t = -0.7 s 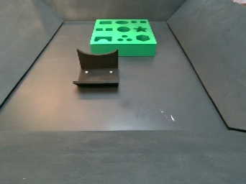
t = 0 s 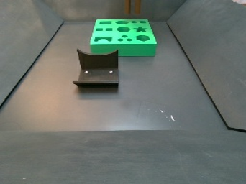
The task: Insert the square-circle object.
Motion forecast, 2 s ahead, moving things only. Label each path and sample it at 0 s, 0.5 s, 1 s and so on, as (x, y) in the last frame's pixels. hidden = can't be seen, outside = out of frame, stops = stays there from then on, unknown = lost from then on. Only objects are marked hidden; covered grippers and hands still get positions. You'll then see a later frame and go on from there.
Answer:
brown two-pronged square-circle peg: (133, 7) (136, 10) (140, 10) stops

